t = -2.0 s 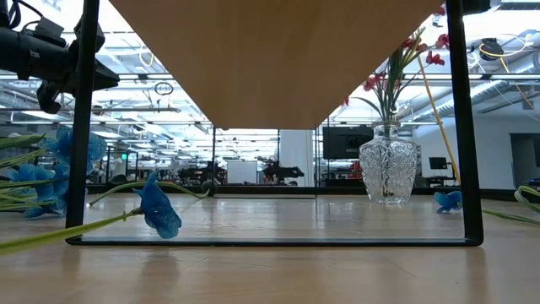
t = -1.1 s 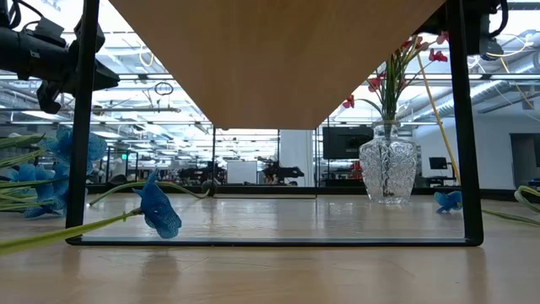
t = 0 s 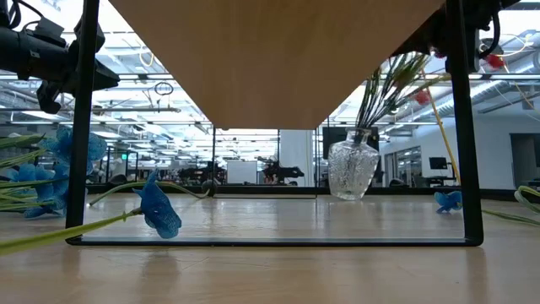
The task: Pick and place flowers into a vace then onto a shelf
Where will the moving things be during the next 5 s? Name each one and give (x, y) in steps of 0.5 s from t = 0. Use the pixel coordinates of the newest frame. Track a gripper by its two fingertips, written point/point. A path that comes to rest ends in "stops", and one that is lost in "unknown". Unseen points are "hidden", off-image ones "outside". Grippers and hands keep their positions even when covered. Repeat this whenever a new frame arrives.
pink flower bouquet: (385, 95) (376, 92) (368, 89) (362, 87) (361, 83) (360, 84) (360, 84) (361, 85) (362, 86) (373, 86) (389, 86)
robot's right gripper: (364, 65)/(363, 65) (354, 69)/(354, 68) (353, 68)/(350, 67) (358, 69)/(346, 64) (364, 66)/(342, 55) (364, 56)/(339, 43) (368, 74)/(342, 46) (355, 76)/(341, 33) (338, 42)/(344, 11) (341, 10)/outside (350, 0)/outside

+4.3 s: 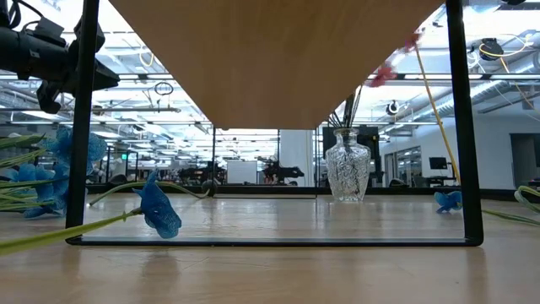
pink flower bouquet: (363, 86) (388, 86) (390, 85) (395, 86) stops
robot's right gripper: (339, 33)/(349, 7) outside outside outside outside outside outside outside outside outside outside

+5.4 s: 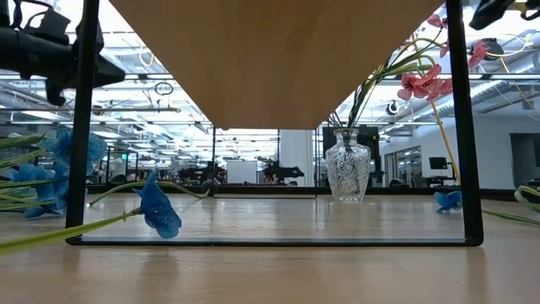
robot's left gripper: (124, 78)/(127, 75) (130, 68)/(132, 63) (141, 54)/(142, 49) (112, 27)/(112, 20) outside outside outside outside outside outside outside

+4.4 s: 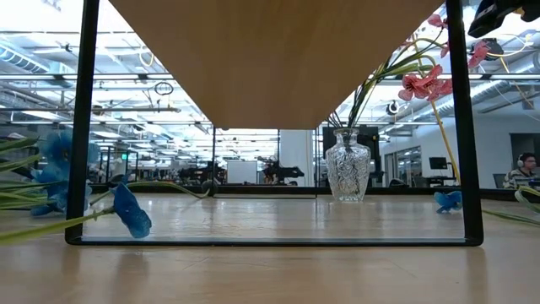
blue flower bouquet: (42, 187) (42, 188) (42, 189) (56, 193) (70, 196) (70, 196) (70, 196) (89, 200) (110, 110) (83, 40) hidden

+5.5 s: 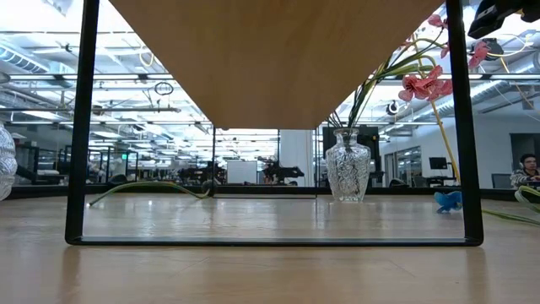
robot's left gripper: outside outside outside outside outside outside outside outside (35, 9)/(33, 6) outside (25, 2)/outside

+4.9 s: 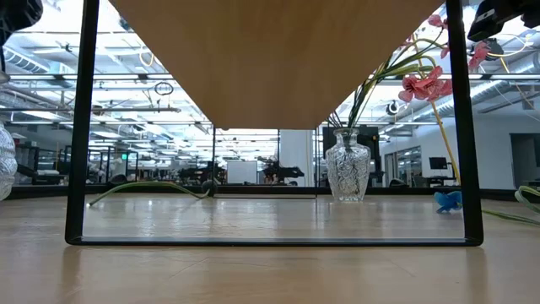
blue flower bouquet: hidden hidden hidden (67, 30) (57, 62) (46, 95) (48, 98) stops
robot's left gripper: (25, 1)/outside (36, 11)/(28, 3) (33, 10)/(28, 6) (34, 18)/(23, 7) (32, 24)/(19, 12) (28, 20)/(26, 18) (76, 46)/(65, 27) (108, 45)/(93, 16) (102, 73)/(90, 52) (94, 70)/(75, 49) (99, 82)/(80, 64)

